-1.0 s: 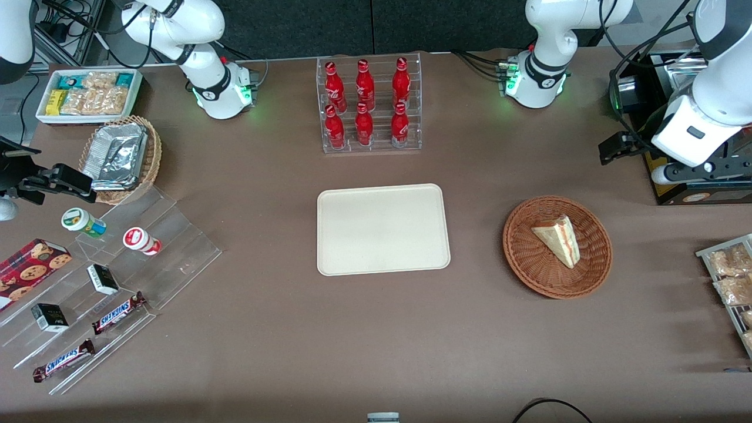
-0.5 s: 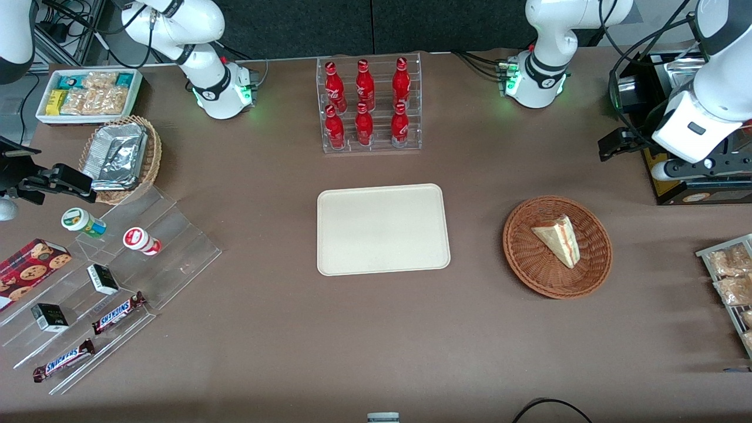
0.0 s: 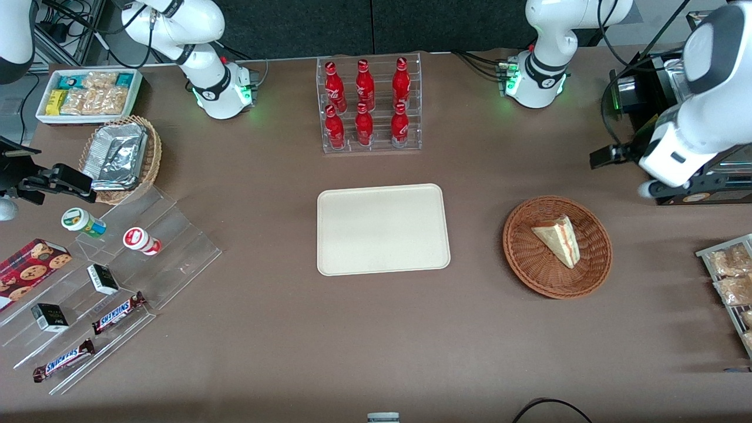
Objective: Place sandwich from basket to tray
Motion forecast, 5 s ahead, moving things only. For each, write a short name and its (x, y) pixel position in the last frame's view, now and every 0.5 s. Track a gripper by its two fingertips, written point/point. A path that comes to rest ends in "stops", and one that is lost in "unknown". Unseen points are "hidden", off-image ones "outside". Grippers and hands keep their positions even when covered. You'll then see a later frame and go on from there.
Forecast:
triangular sandwich: (559, 240) (559, 240) (559, 240) (559, 240) (559, 240) (559, 239) (565, 229) (510, 218) (448, 222) (414, 231) (397, 233)
gripper: (594, 164)/(635, 158) (579, 201)/(615, 191) (561, 230)/(589, 215) (553, 242)/(577, 224) (550, 241)/(571, 223) (554, 234)/(560, 228) (564, 221)/(568, 218) (514, 208)/(519, 205) (437, 205)/(442, 203) (411, 218)/(415, 217) (393, 219)/(398, 219)

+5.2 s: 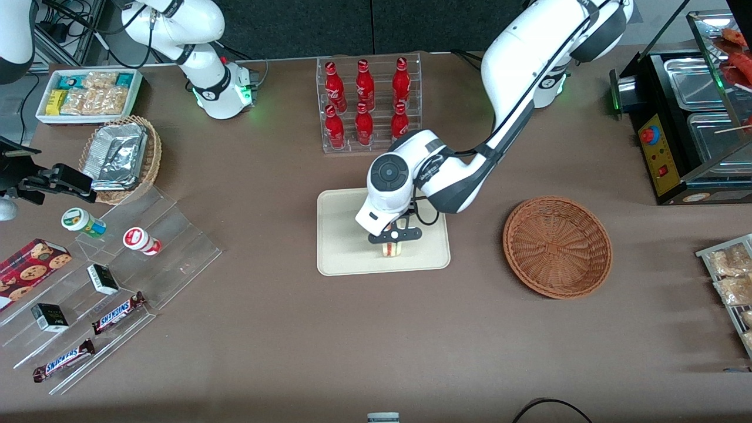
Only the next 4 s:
gripper: (390, 219)/(395, 219) (389, 221)/(393, 221) (387, 220)/(393, 220) (377, 221)/(404, 218) (373, 227)/(405, 224) (408, 231)/(442, 237) (475, 216)/(514, 223) (531, 217)/(572, 220) (550, 215)/(592, 216)

